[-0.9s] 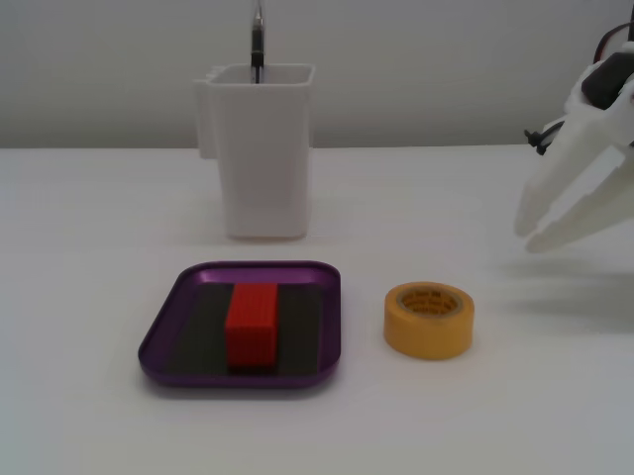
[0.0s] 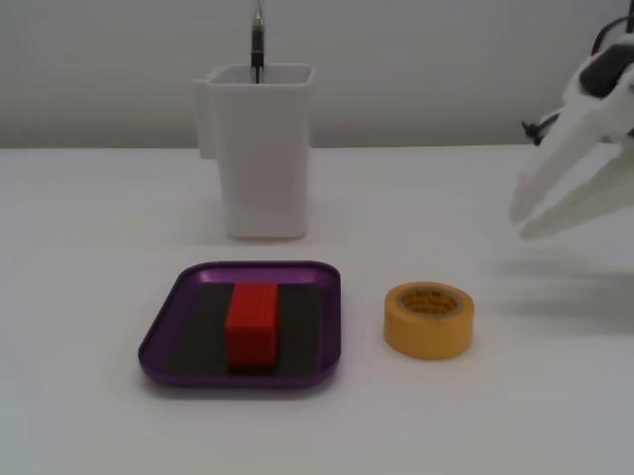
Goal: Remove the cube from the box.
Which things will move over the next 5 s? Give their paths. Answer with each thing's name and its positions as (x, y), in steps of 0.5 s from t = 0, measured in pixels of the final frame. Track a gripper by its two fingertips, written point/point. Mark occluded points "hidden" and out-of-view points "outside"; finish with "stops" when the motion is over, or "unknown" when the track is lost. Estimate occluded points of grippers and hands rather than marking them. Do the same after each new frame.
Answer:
red block: (253, 325) (253, 325) (253, 324) (258, 322) (263, 320) (270, 188) (385, 61) (431, 186) (456, 242) (454, 261) (434, 265)
white robot gripper: (514, 220)/(523, 236) (390, 205)/(448, 230) (285, 204)/(379, 234) (256, 261)/(335, 276) (227, 318)/(291, 319) (231, 191)/(299, 188) (339, 71)/(414, 71) (397, 185)/(461, 187) (422, 239)/(482, 240) (420, 257)/(480, 258) (400, 249)/(460, 256)

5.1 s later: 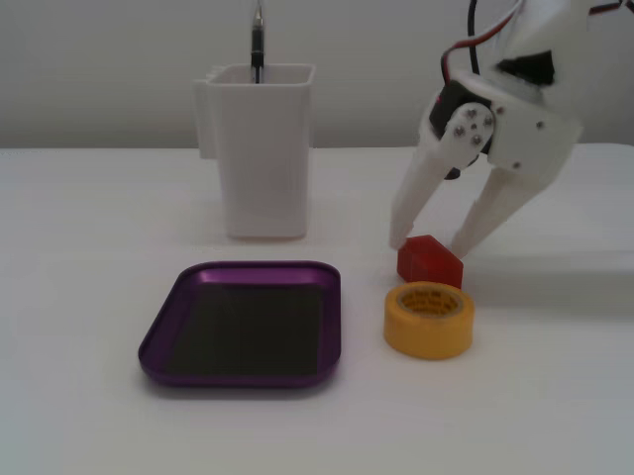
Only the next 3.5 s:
white robot gripper: (395, 246)/(456, 254) (424, 114)/(475, 147) (488, 203)/(533, 236) (515, 227)/(533, 245) (520, 230)/(532, 245) stops

